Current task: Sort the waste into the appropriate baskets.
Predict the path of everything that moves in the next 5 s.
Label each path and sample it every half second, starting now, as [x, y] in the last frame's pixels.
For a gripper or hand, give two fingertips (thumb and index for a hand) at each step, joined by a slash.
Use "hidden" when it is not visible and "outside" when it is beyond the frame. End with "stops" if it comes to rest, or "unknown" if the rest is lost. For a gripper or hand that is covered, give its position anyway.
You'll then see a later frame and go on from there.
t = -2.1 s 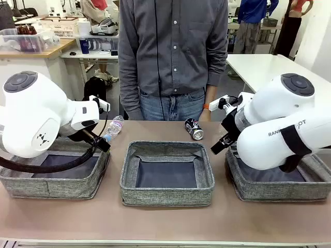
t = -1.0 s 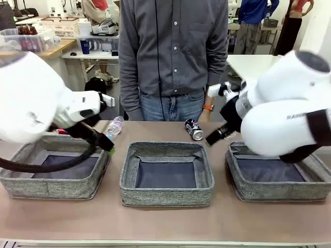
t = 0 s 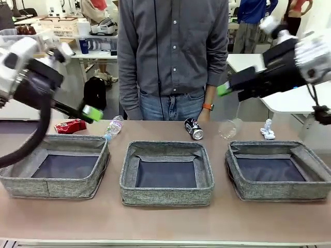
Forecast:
hand on the right: [197, 127]/[201, 132] [197, 127]/[201, 132] [197, 126]/[202, 131] [203, 112]/[206, 117] [206, 104]/[212, 110] [207, 104]/[219, 113] [207, 104]/[222, 114] stops
robot's left gripper: [101, 119]/[94, 120] [51, 75]/[69, 97] stops
robot's right gripper: [238, 98]/[219, 92] [247, 97]/[252, 70] [240, 116]/[244, 90] [246, 107]/[252, 80] [245, 108]/[251, 81] [246, 108]/[251, 81] [244, 111]/[243, 87] [260, 118]/[242, 103] [261, 123]/[243, 106] [270, 123]/[251, 109] [285, 127]/[263, 120]

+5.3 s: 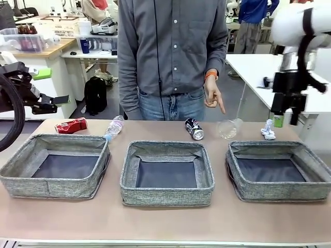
clear plastic cup: [230, 128] [230, 128] [230, 128] [230, 128] [230, 128] [229, 128] [226, 128] [229, 126] [232, 125] [238, 109] [238, 98]
hand on the right: [209, 103]/[225, 114] [208, 103]/[224, 113] [207, 103]/[222, 113] [206, 103]/[222, 113] [206, 102]/[222, 113] [206, 102]/[221, 113] [205, 102]/[220, 113] [204, 102]/[219, 113] [204, 102]/[218, 113] [202, 113]/[204, 119] [192, 127]/[196, 131]
robot's right gripper: [293, 125]/[277, 126] [284, 119]/[273, 124] [251, 104]/[254, 118] [248, 107]/[252, 120] [234, 112]/[243, 123] [227, 123]/[237, 133] [226, 125]/[234, 133] [229, 130]/[233, 133] [234, 127]/[236, 129] [242, 112]/[242, 113] [241, 103]/[241, 104]

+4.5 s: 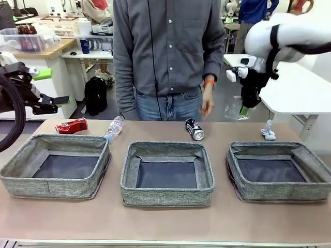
clear plastic cup: [238, 109] [238, 98] [238, 98] [200, 80] [148, 67] [156, 56] [163, 44] [169, 36] [169, 36] [169, 36] [174, 38]
hand on the right: [202, 113]/[204, 119] [192, 127]/[196, 131] [190, 127]/[194, 132] [192, 128]/[197, 134] [199, 129]/[203, 134] [198, 128]/[202, 134] [198, 128]/[201, 133] [197, 126]/[200, 132] [196, 121]/[197, 127] [208, 112]/[215, 118] [227, 104]/[247, 112]
robot's right gripper: [242, 112]/[242, 113] [241, 103]/[241, 104] [242, 104]/[242, 105] [201, 86]/[200, 87] [155, 77]/[153, 77] [158, 57]/[155, 56] [175, 47]/[172, 47] stops

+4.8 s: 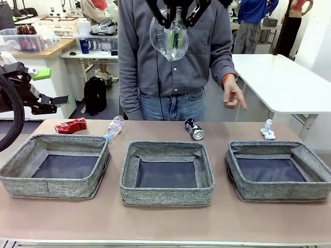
clear plastic cup: [169, 36] [180, 40] [192, 45] [225, 76] [267, 122] [271, 134] [276, 146] [270, 154] [262, 162] [255, 168] [255, 168]
hand on the right: [227, 103]/[246, 110] [228, 107]/[248, 116] [230, 111]/[251, 123] [231, 113]/[252, 127] [232, 112]/[252, 127] [232, 113]/[252, 127] [232, 113]/[252, 128] [221, 116]/[236, 127] [207, 119]/[216, 126] [194, 125]/[198, 129] [188, 128]/[192, 133]
robot's right gripper: [175, 48]/[172, 48] [175, 48]/[172, 48] [178, 50]/[175, 50] [236, 84]/[233, 84] [276, 139]/[273, 139] [282, 155]/[280, 154] [284, 157]/[274, 153] [291, 155]/[266, 146] [292, 151]/[264, 139] [262, 118]/[237, 101] [235, 89]/[221, 65]

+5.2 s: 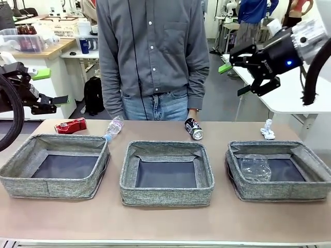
hand on the left: outside outside [133, 120]/[127, 122] [133, 109]/[121, 118] [135, 99]/[120, 112] [137, 98]/[122, 110] [138, 97]/[123, 109] [138, 97]/[123, 109] [138, 96]/[123, 109] [138, 96]/[124, 109] [139, 97]/[126, 109]
hand on the right: [186, 128]/[190, 133] [185, 128]/[189, 133] [185, 128]/[189, 133] [189, 128]/[193, 133] [193, 127]/[197, 132] stops
robot's left gripper: [51, 76]/[68, 98] [51, 76]/[68, 98] [51, 76]/[68, 98] [51, 76]/[68, 98] [51, 76]/[68, 98] [70, 82]/[72, 100] [108, 110]/[92, 117] [115, 111]/[99, 118] [112, 116]/[95, 123] [120, 126]/[103, 131] [124, 132]/[107, 135]

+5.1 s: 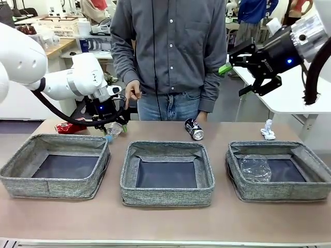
clear plastic bottle with blue cap: [115, 129] [114, 129] [110, 123] [104, 115] [99, 107] [100, 133] [108, 129] [126, 120] [140, 95] [148, 74] [151, 57]
hand on the left: [140, 97]/[126, 110] [140, 98]/[126, 110] [137, 105]/[126, 115] [134, 114]/[126, 121] [130, 123]/[125, 127] outside outside outside outside outside outside
hand on the right: [195, 127]/[199, 132] [195, 127]/[199, 132] [193, 127]/[197, 132] [191, 127]/[194, 132] [188, 127]/[192, 132] [185, 127]/[189, 132] [185, 127]/[189, 132] [186, 127]/[190, 132] [188, 127]/[192, 133] [192, 129]/[196, 134] [197, 130]/[201, 135]
robot's left gripper: [124, 132]/[107, 135] [118, 134]/[114, 135] [119, 132]/[112, 133] [114, 128]/[106, 130] [106, 110]/[98, 114] [107, 147]/[97, 149] [106, 134]/[97, 137] [149, 138]/[134, 140] [155, 109]/[139, 108] [162, 85]/[147, 82] [166, 62]/[151, 60]

